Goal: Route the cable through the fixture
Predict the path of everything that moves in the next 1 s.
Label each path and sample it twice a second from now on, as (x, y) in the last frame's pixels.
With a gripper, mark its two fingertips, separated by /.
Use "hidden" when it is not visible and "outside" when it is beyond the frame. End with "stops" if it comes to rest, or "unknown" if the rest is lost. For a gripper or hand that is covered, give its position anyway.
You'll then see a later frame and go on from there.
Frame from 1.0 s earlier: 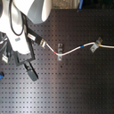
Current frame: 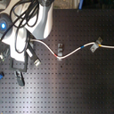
robot's right gripper: (29, 41)/(29, 40) (26, 40)/(27, 39) (27, 43)/(28, 42)

